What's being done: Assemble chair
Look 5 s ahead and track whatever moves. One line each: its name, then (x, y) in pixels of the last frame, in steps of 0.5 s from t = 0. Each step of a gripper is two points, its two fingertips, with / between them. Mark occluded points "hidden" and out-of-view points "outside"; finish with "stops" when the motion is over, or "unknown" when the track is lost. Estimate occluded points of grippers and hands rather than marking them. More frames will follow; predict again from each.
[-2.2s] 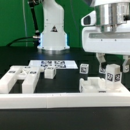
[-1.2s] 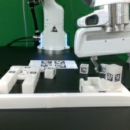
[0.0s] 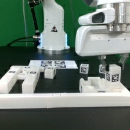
gripper: (108, 71)/(118, 70) (107, 70)/(118, 70) (109, 70)/(118, 71) (111, 69)/(118, 71) (106, 68)/(128, 70) (101, 71)/(126, 69) (102, 72)/(124, 69) (106, 71)/(120, 70) (108, 71)/(118, 70) (109, 70)/(120, 71) (111, 70)/(120, 71)

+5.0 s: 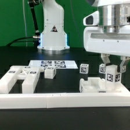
white chair leg: (113, 78) (113, 78) (113, 78) (113, 78) (113, 78) (113, 78) (112, 78) (104, 78) (103, 78) stops
white chair seat: (100, 87) (100, 87) (100, 87) (100, 87) (100, 87) (99, 87) (99, 87) (92, 86) (91, 87) stops
gripper: (111, 70)/(120, 71) (108, 69)/(123, 72) (104, 70)/(128, 72) (103, 71)/(128, 70) (103, 72)/(124, 70) (108, 72)/(118, 71) (107, 71)/(118, 71) (101, 71)/(112, 72) (92, 66)/(115, 67) (86, 59)/(110, 60) (85, 57)/(108, 58)

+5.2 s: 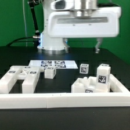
gripper: (72, 53)/(93, 53) (68, 53)/(90, 53) (51, 57)/(71, 57) (42, 58)/(62, 58) (38, 59)/(57, 59) (39, 61)/(57, 61) (40, 61)/(59, 61) (39, 64)/(58, 64) (38, 65)/(56, 65) (39, 66)/(57, 66) (40, 69)/(58, 69)

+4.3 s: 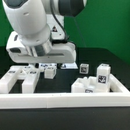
white chair leg: (51, 72) (51, 72) (51, 72) (51, 72) (51, 72) (53, 70) (54, 67) (54, 62) (55, 57) (54, 61) (53, 63)
white chair backrest: (21, 78) (21, 78) (19, 78) (18, 78) (16, 78) stops
gripper: (39, 67)/(57, 68) (39, 69)/(57, 69) (43, 70)/(61, 70) (44, 72)/(62, 73) (43, 73)/(60, 74) (47, 74)/(55, 74) (50, 61)/(59, 61) (48, 62)/(57, 62) (50, 57)/(60, 57) (49, 58)/(59, 58) (48, 58)/(59, 58)

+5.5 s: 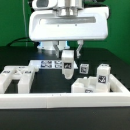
white chair leg: (68, 64) (74, 63) (75, 65) (78, 67) (81, 70) (81, 72) (81, 73) stops
gripper: (62, 58)/(73, 58) (68, 57)/(80, 56) (70, 57)/(81, 57) (76, 61)/(87, 61) (76, 63)/(87, 63) (76, 66)/(87, 66) (76, 66)/(87, 66) (71, 68)/(91, 68) (68, 67)/(91, 68) (68, 59)/(92, 59) (66, 63)/(90, 62)

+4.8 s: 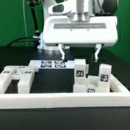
white chair leg: (105, 77) (105, 77) (105, 77) (104, 77) (105, 77) (108, 77) (112, 76) (113, 77) stops
white chair seat: (92, 86) (92, 86) (92, 86) (92, 86) (92, 86) (95, 86) (98, 86) (100, 87) stops
white chair leg: (80, 73) (80, 73) (80, 73) (80, 73) (80, 73) (83, 73) (86, 74) (88, 75) stops
gripper: (68, 61)/(92, 61) (65, 64)/(89, 63) (66, 67)/(91, 66) (71, 68)/(86, 67) (73, 68)/(84, 68) (76, 67)/(85, 69) (80, 67)/(86, 70) (83, 66)/(85, 70) (83, 65)/(87, 72) (78, 66)/(96, 71) (75, 68)/(98, 70)

